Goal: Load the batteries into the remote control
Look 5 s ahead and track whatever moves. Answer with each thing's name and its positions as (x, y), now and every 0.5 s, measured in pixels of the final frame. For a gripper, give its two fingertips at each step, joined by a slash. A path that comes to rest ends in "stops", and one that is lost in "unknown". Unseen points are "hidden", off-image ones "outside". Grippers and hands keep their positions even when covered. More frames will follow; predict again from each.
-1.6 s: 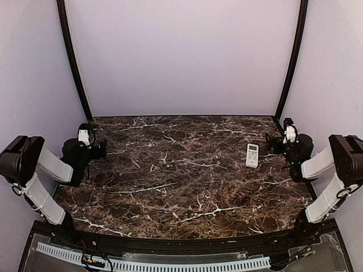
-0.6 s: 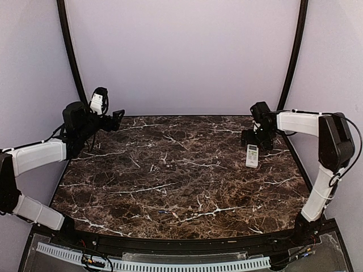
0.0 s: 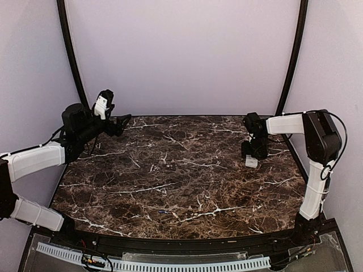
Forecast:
white remote control: (252, 155) (222, 163) (192, 171) (171, 177) (173, 175) (175, 148) (174, 145) (173, 147) (171, 150) (170, 153) (171, 155)
white battery cover: hidden hidden hidden hidden hidden (188, 135) (188, 130) (186, 133) (184, 136) (184, 140) (185, 144)
robot's left gripper: (115, 106)/(131, 117) (132, 122)/(144, 142) (158, 150)/(157, 178) (162, 165)/(160, 178) (161, 170)/(161, 174) (165, 157)/(165, 160) (166, 155)/(166, 158) (162, 158)/(162, 161) (161, 161)/(161, 165) (161, 161)/(161, 164) (159, 165)/(160, 169)
robot's right gripper: (244, 157)/(258, 158) (239, 161)/(249, 161) (190, 178)/(197, 173) (172, 184)/(177, 178) (171, 181)/(179, 171) (183, 148)/(189, 123) (178, 143)/(181, 127) (183, 139)/(183, 134) (184, 145)/(184, 132) (176, 147)/(176, 140) (183, 141)/(184, 137)

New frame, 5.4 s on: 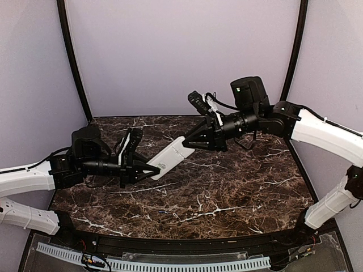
white remote control: (170, 158) (166, 154) (166, 154) (167, 156) (166, 155) (163, 146) (162, 145) (161, 146) (160, 150) (159, 153) (158, 156)
white battery cover: (184, 146) (179, 143) (179, 142) (180, 143) (181, 142) (178, 135) (176, 134) (176, 136) (176, 140) (174, 146) (172, 150)
robot's left gripper: (158, 166)/(159, 170) (158, 163)/(158, 166) (158, 163)/(158, 167) (158, 167)/(159, 170) (154, 149)/(159, 170) (150, 136)/(161, 165) (153, 139)/(160, 158) (154, 140)/(161, 156) (151, 146)/(157, 162) (152, 148)/(157, 165) (150, 153)/(155, 169)
robot's right gripper: (183, 144)/(183, 140) (185, 146)/(185, 141) (179, 148)/(181, 138) (174, 158)/(173, 155) (173, 155)/(173, 153) (169, 146)/(170, 145) (166, 144)/(168, 144) (165, 145)/(169, 144) (169, 145)/(172, 144) (173, 149)/(176, 148) (179, 150)/(184, 149)

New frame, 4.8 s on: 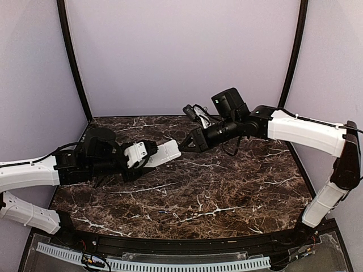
white remote control: (158, 155) (158, 157) (158, 158) (156, 158) (157, 157) (156, 159) (156, 159) (156, 157) (157, 156) (158, 159) (162, 164)
white battery cover: (172, 149) (172, 151) (172, 152) (170, 152) (172, 151) (171, 153) (171, 153) (171, 150) (173, 150) (173, 154) (175, 162)
robot's right gripper: (180, 148)/(184, 147) (177, 149)/(180, 148) (175, 151)/(178, 151) (174, 154)/(176, 154) (170, 155)/(183, 153) (167, 153)/(174, 152) (175, 154)/(179, 153) (164, 158)/(168, 158) (169, 158)/(170, 158) (191, 149)/(195, 148) (193, 154)/(198, 152)

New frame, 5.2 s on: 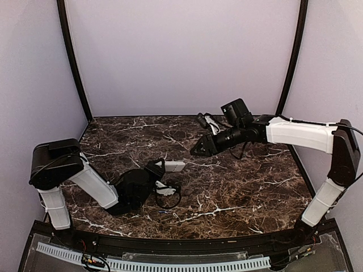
white remote control: (166, 167) (167, 163) (167, 162) (168, 159) (167, 150) (166, 146) (167, 147) (160, 137) (146, 139) (139, 152) (140, 152)
white battery cover: (179, 167) (180, 162) (180, 162) (181, 158) (180, 148) (183, 155) (192, 183) (200, 196) stops
robot's left gripper: (162, 159)/(158, 168) (165, 157)/(160, 165) (164, 156)/(160, 165) (163, 153)/(160, 162) (158, 140)/(158, 150) (158, 140)/(158, 150) (159, 140)/(159, 151) (155, 137)/(158, 149) (141, 149)/(148, 162) (131, 150)/(140, 160) (131, 151)/(140, 161)
robot's right gripper: (191, 153)/(197, 151) (181, 162)/(187, 160) (179, 160)/(185, 157) (183, 176)/(189, 172) (184, 161)/(191, 148) (178, 158)/(184, 143) (182, 167)/(186, 151) (191, 157)/(197, 142) (195, 166)/(202, 163) (182, 194)/(189, 190) (189, 197)/(194, 193)

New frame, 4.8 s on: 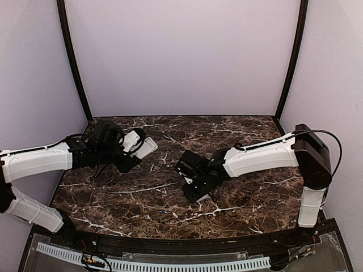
white remote control: (140, 152) (140, 151) (141, 152) (148, 167) (156, 182) (171, 185) (171, 189) (171, 190) (171, 190) hidden hidden
white battery cover: (200, 196) (200, 196) hidden hidden hidden hidden hidden (221, 184) hidden hidden hidden
robot's left gripper: (131, 151)/(140, 161) (131, 151)/(140, 161) (132, 151)/(141, 161) (141, 162)/(147, 173) (149, 180)/(153, 191) (166, 180)/(167, 191) (167, 184)/(166, 198) (163, 173)/(163, 191) (126, 140)/(140, 159) (121, 136)/(137, 152) (121, 135)/(137, 152)
robot's right gripper: (187, 197)/(194, 193) (190, 197)/(195, 194) (198, 195)/(199, 194) (212, 188)/(213, 187) (211, 190)/(217, 184) (210, 187)/(217, 180) (210, 185)/(217, 179) (207, 185)/(215, 179) (175, 211)/(183, 206) (176, 220)/(184, 215) (177, 220)/(178, 219)

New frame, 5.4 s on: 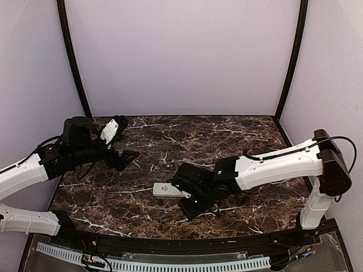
white remote control: (171, 190) (171, 190) (171, 190) (171, 190) (171, 190) (171, 190) (171, 190) (174, 191) (182, 195) (187, 198) (187, 198)
small copper-coloured battery: hidden (202, 170) (206, 147) (200, 156) (196, 162) (195, 163) (194, 166) (197, 165) (206, 168) (205, 168) (197, 161)
robot's left gripper: (124, 137)/(139, 154) (138, 155)/(147, 172) (147, 161)/(154, 179) (156, 179)/(158, 201) (156, 170)/(159, 192) (160, 171)/(162, 192) (163, 181)/(163, 200) (166, 186)/(166, 198) (175, 192)/(177, 203) (179, 186)/(182, 203) (185, 143)/(187, 153)
robot's right gripper: (186, 211)/(187, 210) (202, 174)/(203, 174) (207, 152)/(208, 152) (202, 161)/(202, 161) (198, 167)/(198, 167) (197, 167)/(197, 166) (195, 170)/(195, 169) (199, 169)/(199, 168) (212, 172)/(213, 171) (209, 176)/(210, 176) (195, 162)/(196, 161)

